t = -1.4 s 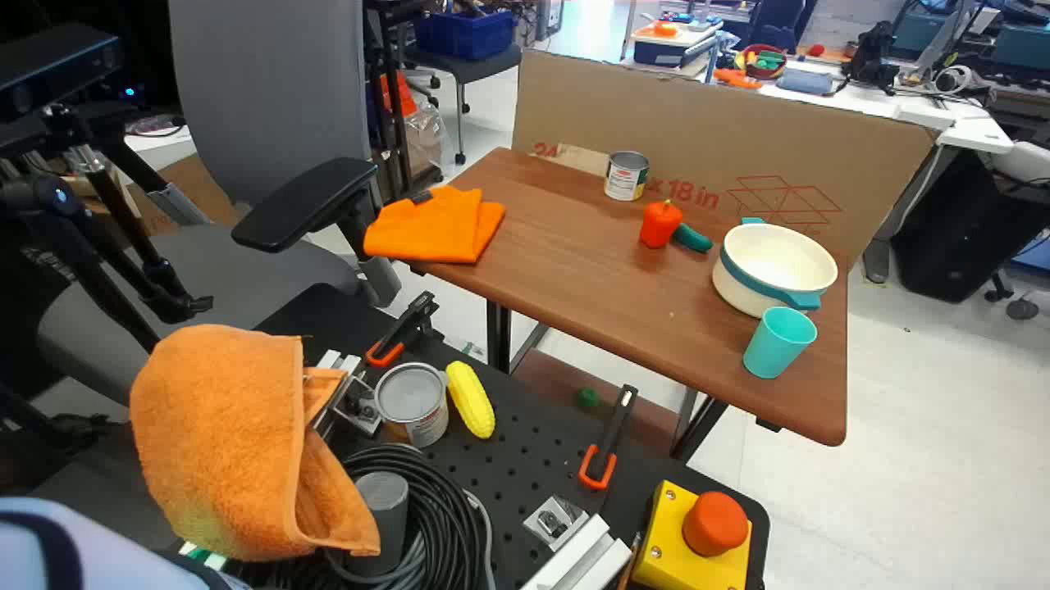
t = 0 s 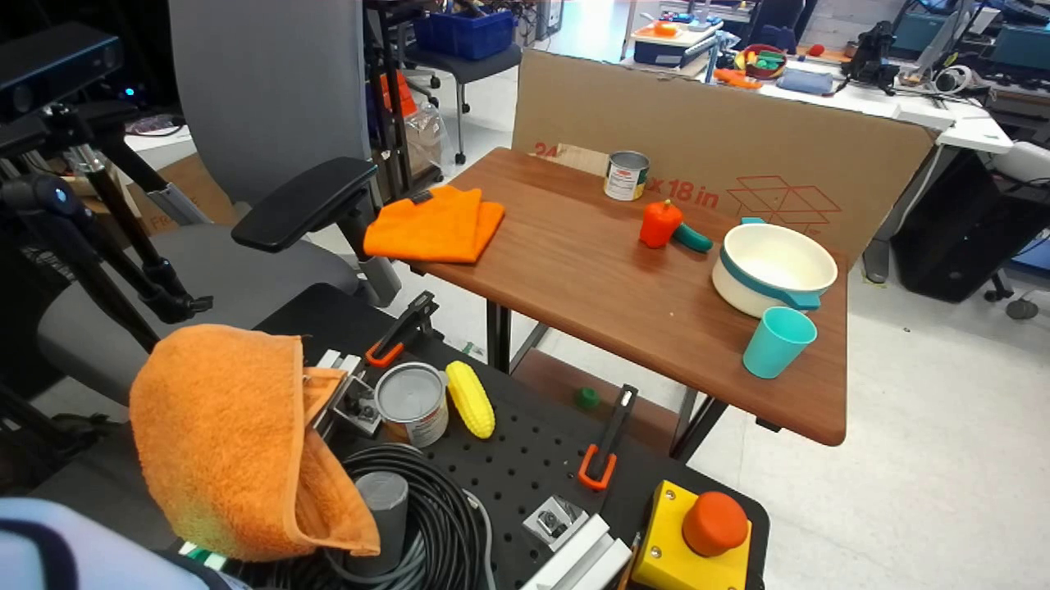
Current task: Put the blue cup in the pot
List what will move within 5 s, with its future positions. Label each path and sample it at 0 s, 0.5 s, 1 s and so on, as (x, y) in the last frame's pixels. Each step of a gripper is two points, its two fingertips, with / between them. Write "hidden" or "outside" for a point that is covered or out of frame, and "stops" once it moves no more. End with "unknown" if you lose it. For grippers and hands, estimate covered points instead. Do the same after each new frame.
teal plastic cup: (779, 343) (779, 343) (779, 343) (779, 343) (779, 343) (780, 343) (783, 343) (822, 265) (853, 157) (824, 194) (796, 230)
gripper: outside (851, 168)/(734, 138) (872, 253)/(762, 226) (872, 304)/(767, 279) (858, 337)/(757, 313) (834, 350)/(754, 333) (813, 347)/(768, 337) (858, 270)/(809, 263) (893, 155)/(840, 149) (850, 173)/(807, 168) (820, 228)/(783, 223)

